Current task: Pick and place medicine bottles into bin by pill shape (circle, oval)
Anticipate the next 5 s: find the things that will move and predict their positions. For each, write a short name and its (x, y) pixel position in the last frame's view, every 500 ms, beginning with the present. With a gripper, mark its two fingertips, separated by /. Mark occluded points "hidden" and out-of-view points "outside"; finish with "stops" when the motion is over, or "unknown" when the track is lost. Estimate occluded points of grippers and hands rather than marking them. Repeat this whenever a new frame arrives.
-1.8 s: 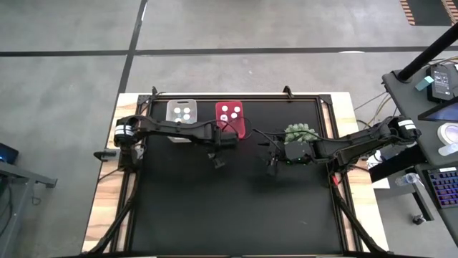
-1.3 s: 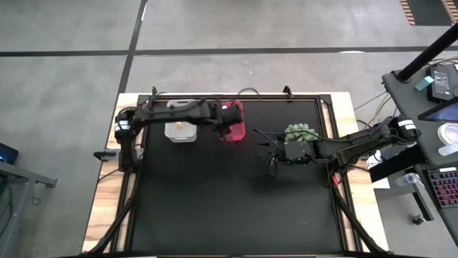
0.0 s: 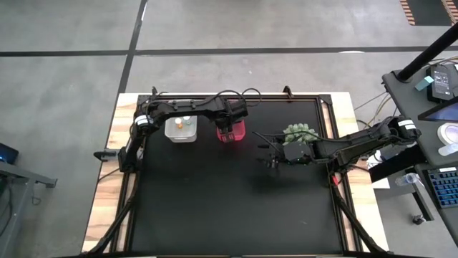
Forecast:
left gripper: (224, 132)/(223, 126) (224, 133)/(222, 127) (223, 133)/(221, 128) (223, 133)/(221, 128) (223, 133)/(221, 128) (223, 133)/(221, 127) (223, 136)/(221, 125) (219, 147)/(218, 136) (214, 158)/(215, 146) (206, 158)/(207, 150) (197, 155)/(197, 150)
right gripper: (257, 146)/(255, 158) (256, 147)/(257, 160) (261, 149)/(265, 162) (271, 147)/(275, 161) (276, 145)/(277, 159) (276, 144)/(276, 158) (276, 144)/(276, 158) (276, 144)/(276, 158) (276, 144)/(276, 158) (277, 145)/(277, 156) (278, 147)/(278, 153)

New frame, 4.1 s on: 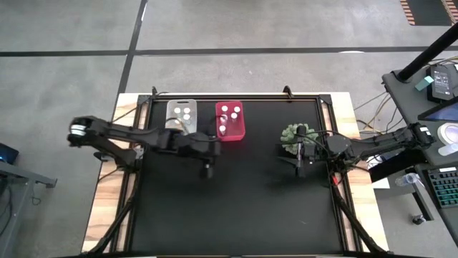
left gripper: (213, 161)/(214, 149) (204, 157)/(204, 150) (195, 153)/(195, 150) (189, 152)/(189, 151) (184, 153)/(184, 151) (178, 152)/(178, 151) (174, 151)/(174, 149) (175, 152)/(175, 150) (177, 154)/(177, 152) (179, 156)/(179, 154) (180, 157)/(180, 156)
right gripper: (276, 144)/(276, 158) (277, 146)/(277, 155) (279, 148)/(278, 152) (281, 148)/(281, 150) (289, 146)/(289, 147) (299, 143)/(299, 144) (302, 142)/(302, 143) (301, 143)/(301, 144) (298, 145)/(298, 146) (293, 148)/(293, 149) (290, 150)/(290, 151)

